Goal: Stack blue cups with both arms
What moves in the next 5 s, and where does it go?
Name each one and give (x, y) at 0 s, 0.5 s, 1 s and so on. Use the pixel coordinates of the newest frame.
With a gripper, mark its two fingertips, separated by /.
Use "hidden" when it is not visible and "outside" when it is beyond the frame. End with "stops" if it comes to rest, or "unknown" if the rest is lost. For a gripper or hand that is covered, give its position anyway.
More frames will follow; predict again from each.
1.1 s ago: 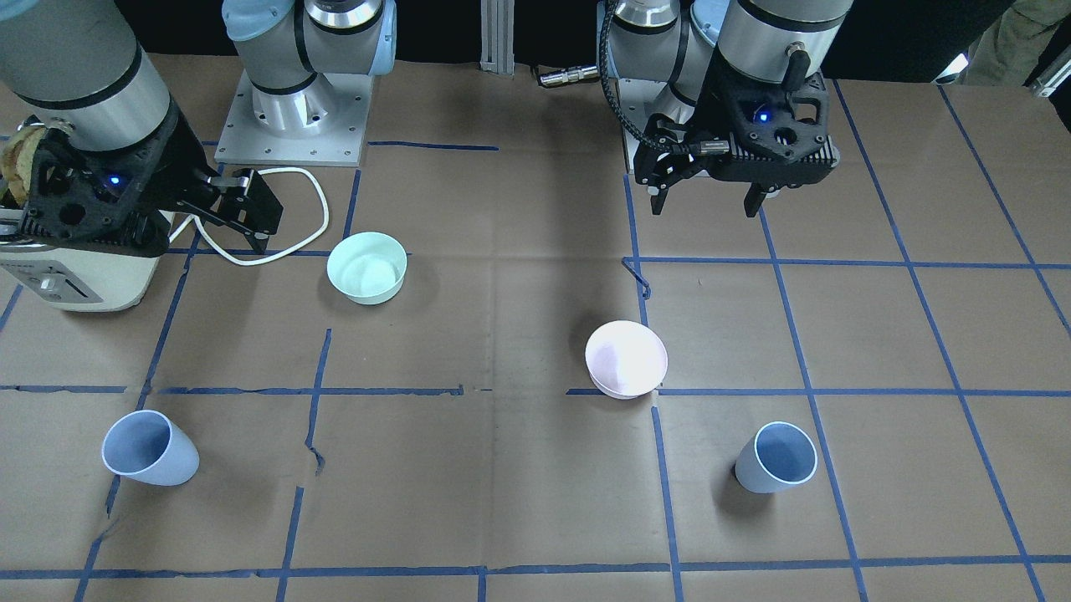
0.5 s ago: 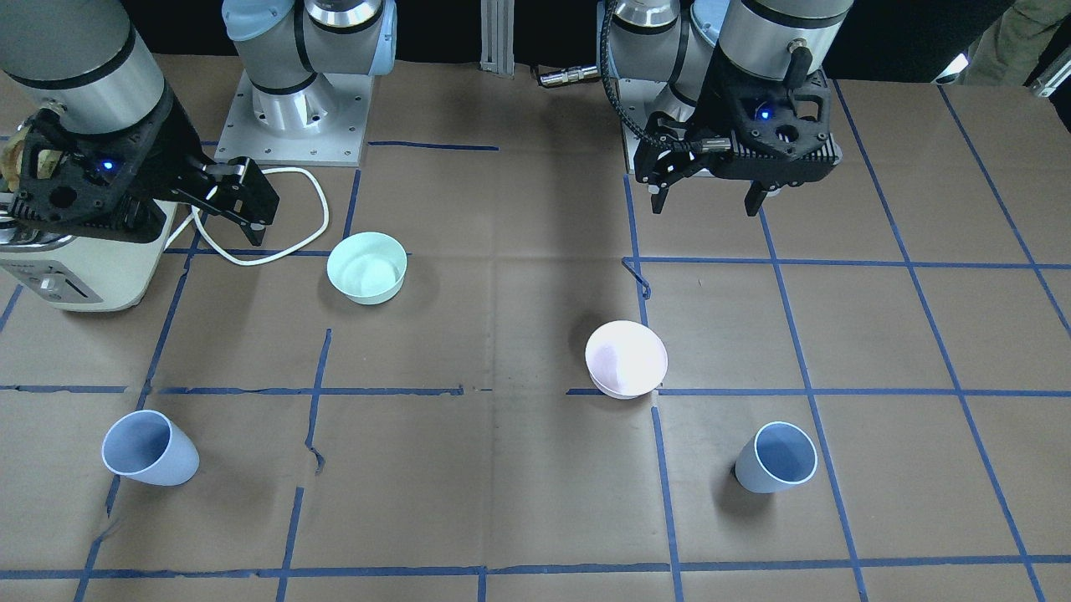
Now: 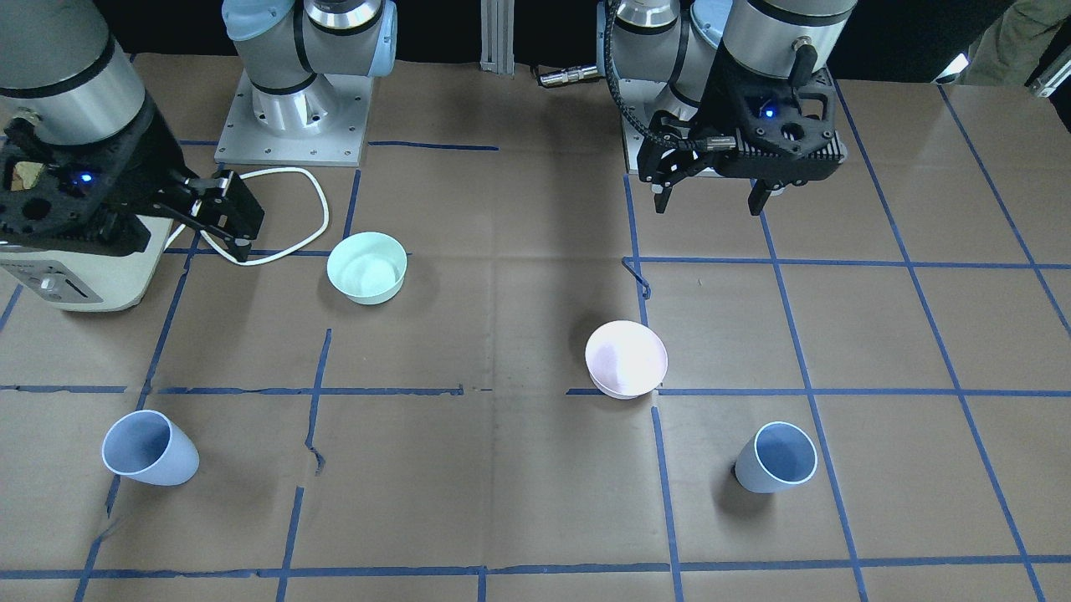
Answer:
light blue cup: (151, 448) (151, 448) (151, 448) (151, 448) (151, 448) (154, 446) (158, 444) (138, 412) (108, 367) (99, 347) (106, 346)
blue cup: (776, 458) (776, 458) (776, 458) (776, 458) (773, 458) (752, 461) (730, 463) (650, 461) (543, 458) (496, 457) (491, 458)
robot's left gripper: (750, 212)/(664, 210) (800, 251)/(718, 254) (816, 348)/(738, 351) (792, 427)/(721, 430) (764, 437)/(703, 439) (740, 443)/(723, 443) (728, 447)/(724, 447) (607, 445)/(603, 446) (489, 445)/(485, 446) (476, 442)/(469, 444) (498, 430)/(443, 443)
robot's right gripper: (241, 257)/(148, 247) (129, 333)/(33, 323) (78, 392)/outside (110, 411)/(30, 409) (133, 425)/(58, 422) (139, 428)/(68, 425) (126, 432)/(112, 431) (101, 434)/(97, 434) (50, 368)/(46, 368) (56, 322)/(52, 322) (60, 326)/(56, 325)

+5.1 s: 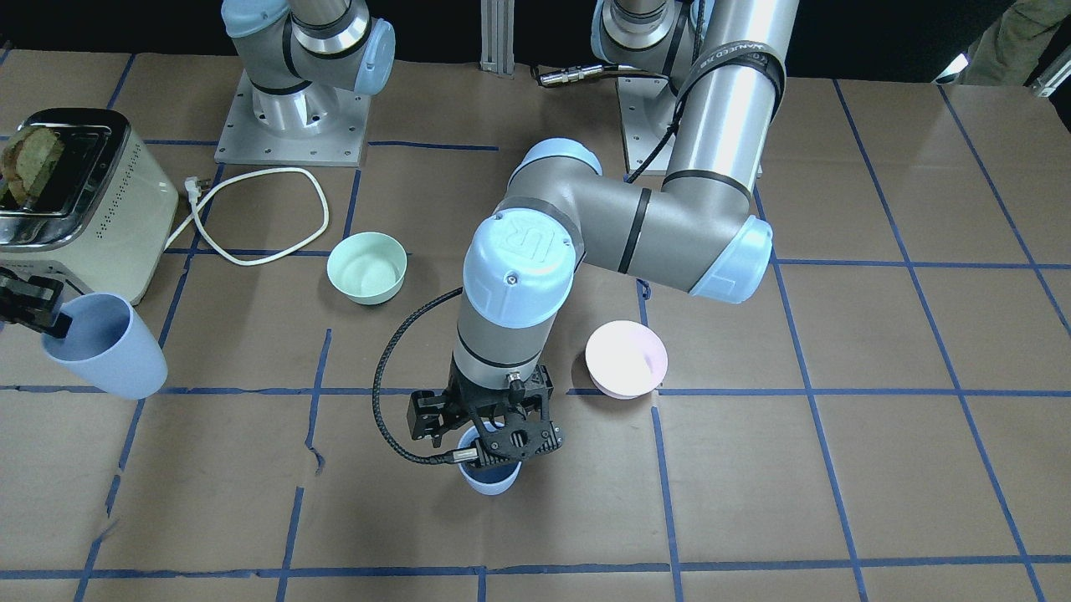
light blue cup: (107, 346) (177, 381) (274, 395) (374, 408) (473, 420) (491, 432) (489, 444) stops
robot's left gripper: (506, 422)/(443, 437) (575, 347)/(497, 360) (656, 283)/(577, 284) (722, 241)/(645, 242) (743, 223)/(663, 226) (744, 220)/(663, 224) stops
robot's right gripper: (64, 328)/(60, 328) (136, 361)/(132, 360) (323, 402)/(319, 401) (439, 401)/(435, 400) (463, 401)/(460, 399) (463, 402)/(460, 401) (480, 425)/(453, 417) (482, 424)/(414, 404) (335, 360)/(246, 346) (271, 246)/(184, 234) (272, 222)/(187, 210)

